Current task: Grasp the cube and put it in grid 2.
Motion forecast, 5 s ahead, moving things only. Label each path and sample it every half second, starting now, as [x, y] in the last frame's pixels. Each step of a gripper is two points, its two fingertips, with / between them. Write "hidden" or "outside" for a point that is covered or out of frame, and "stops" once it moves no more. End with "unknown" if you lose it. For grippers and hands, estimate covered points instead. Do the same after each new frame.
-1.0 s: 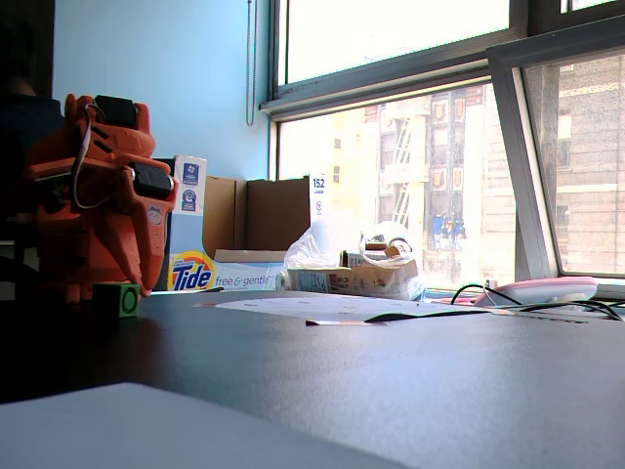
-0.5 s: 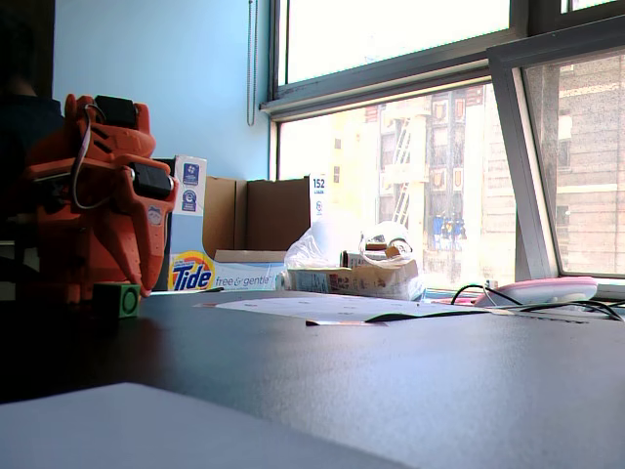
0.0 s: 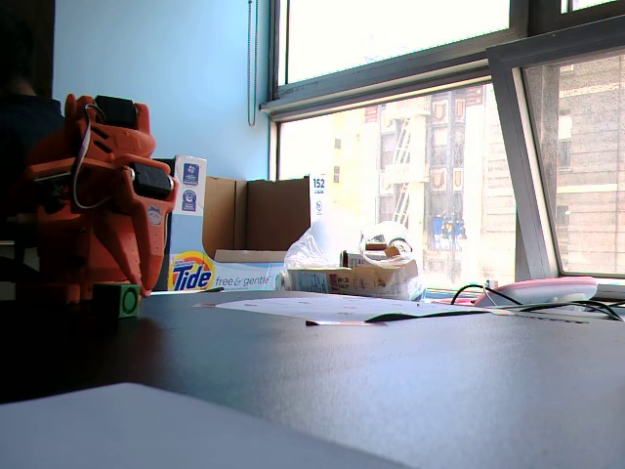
green cube: [115, 300] [115, 300] [115, 300] [115, 300] [115, 300] [115, 300] [112, 300] [102, 298] [126, 266] [229, 187] [340, 211]
orange gripper: [142, 294]/[147, 294] [142, 294]/[147, 293] [144, 288]/[153, 279] [125, 286]/[154, 279] [113, 267]/[146, 257] [106, 279]/[140, 269] [98, 292]/[132, 285] [95, 303]/[120, 307] [118, 269]/[145, 276] [216, 189]/[249, 196] [325, 218]/[360, 221]

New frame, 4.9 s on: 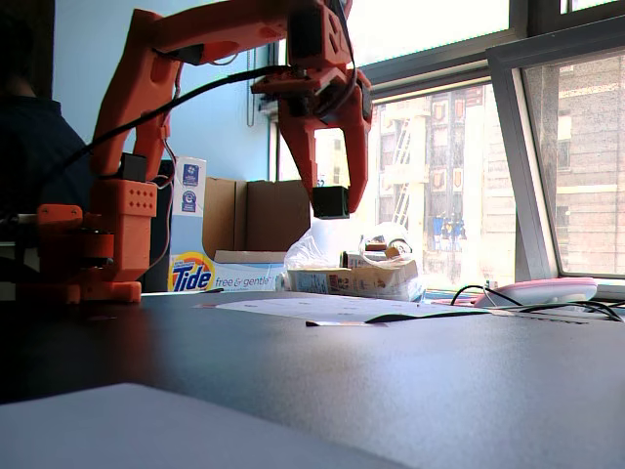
green cube: [331, 202] [375, 246] [382, 278] [386, 298] [387, 299] stops
orange gripper: [316, 208]/[352, 212] [359, 256]/[393, 257] [367, 286]/[399, 289] [370, 305]/[403, 310] [337, 281]/[373, 281] [255, 217]/[298, 202] [174, 153]/[224, 122] [157, 191]/[194, 167] [156, 253]/[175, 242] [155, 303]/[160, 303] [154, 303]/[159, 303]

